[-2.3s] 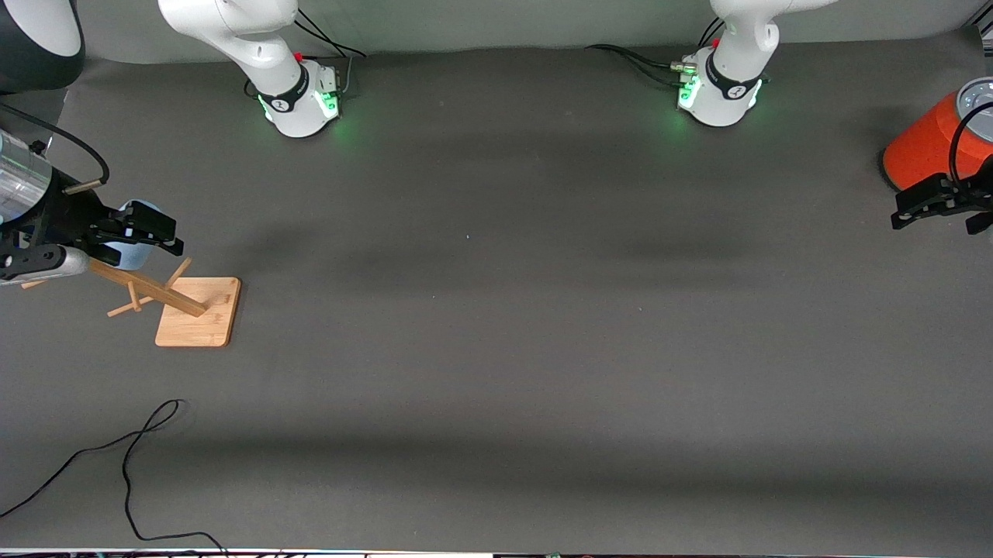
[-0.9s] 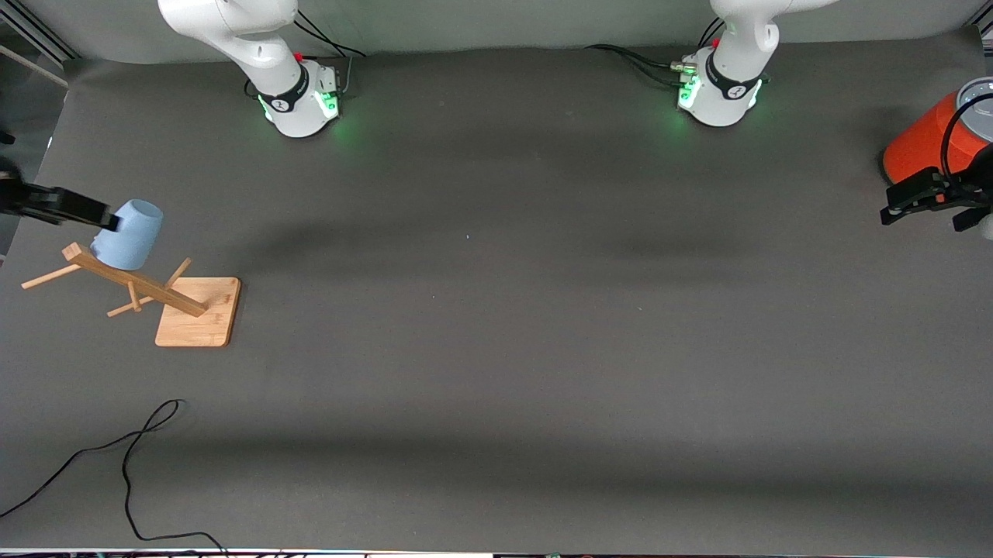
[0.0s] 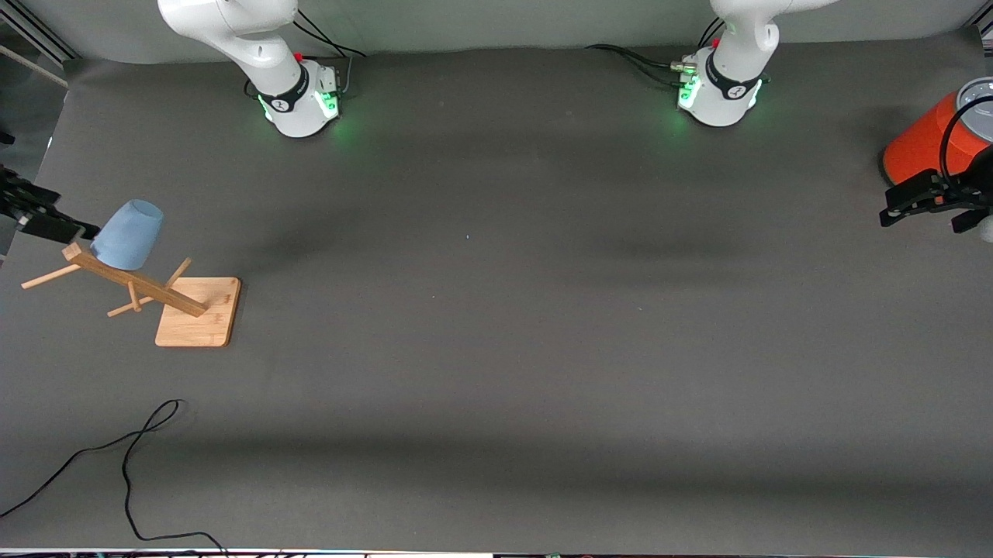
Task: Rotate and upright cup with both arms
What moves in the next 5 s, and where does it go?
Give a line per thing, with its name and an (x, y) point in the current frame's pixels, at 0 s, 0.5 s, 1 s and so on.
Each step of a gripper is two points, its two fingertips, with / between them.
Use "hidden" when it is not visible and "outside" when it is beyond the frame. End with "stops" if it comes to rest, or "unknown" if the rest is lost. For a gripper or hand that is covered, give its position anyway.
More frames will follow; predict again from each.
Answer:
light blue cup: (129, 234) (130, 234) (132, 235) (131, 239) (127, 237) (178, 237) (262, 246) (349, 255) (432, 288) (496, 295) (521, 288)
robot's right gripper: (59, 201)/(95, 232) (104, 211)/(137, 243) (124, 210)/(156, 242) (135, 215)/(159, 240) (131, 211)/(152, 240) (187, 211)/(205, 245) (261, 226)/(275, 265) (349, 221)/(368, 257) (444, 264)/(462, 296) (505, 280)/(522, 305) (518, 262)/(540, 287)

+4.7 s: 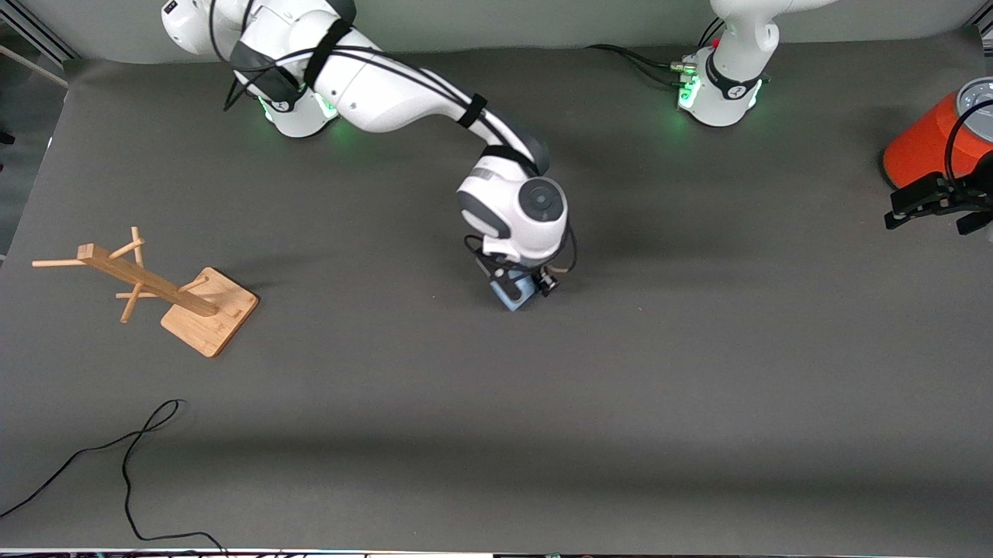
robot's left gripper: (891, 223)/(959, 228) (897, 223)/(965, 227) (888, 233)/(955, 237) (878, 232)/(944, 237) (817, 238)/(877, 241) (743, 240)/(802, 249) (652, 277)/(703, 269) (551, 295)/(595, 274) (533, 323)/(572, 303) (519, 318)/(557, 300) (530, 291)/(557, 278)
robot's right gripper: (517, 265)/(537, 288) (514, 265)/(540, 295) (466, 257)/(496, 292) (311, 247)/(354, 278) (165, 218)/(216, 240) (106, 215)/(160, 222) (123, 221)/(177, 218) (130, 230)/(183, 227) (130, 230)/(183, 227) (121, 230)/(175, 227) (114, 217)/(170, 213)

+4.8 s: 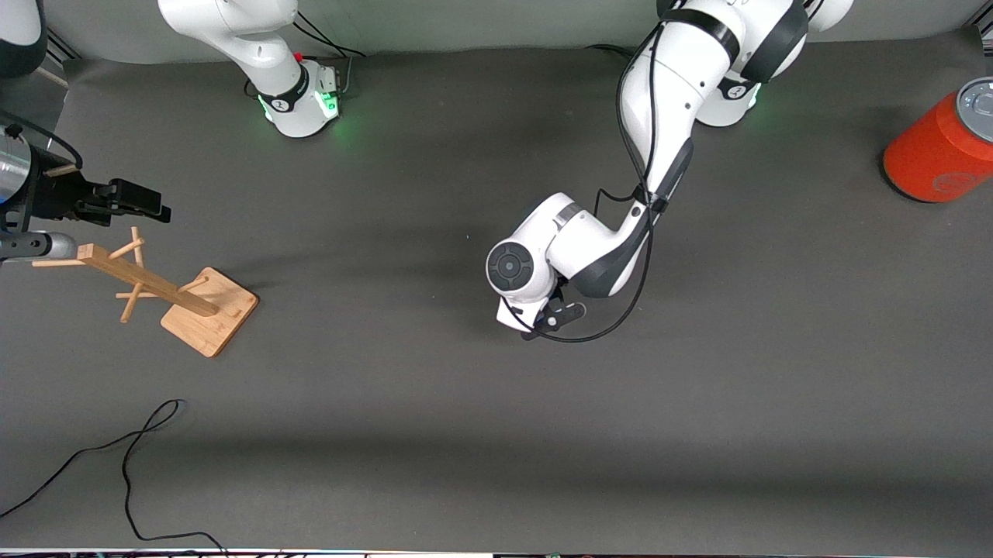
light blue cup: hidden hidden hidden (503, 285) (477, 279) (485, 276) (492, 274) stops
robot's left gripper: (532, 296)/(562, 281) (537, 280)/(544, 277) (528, 264)/(531, 263) (520, 285)/(523, 284) (495, 278)/(498, 277) (503, 273)/(506, 272) (503, 273)/(513, 268) (482, 273)/(521, 255) (493, 292)/(544, 277) (646, 313)/(711, 314) (796, 288)/(868, 297)

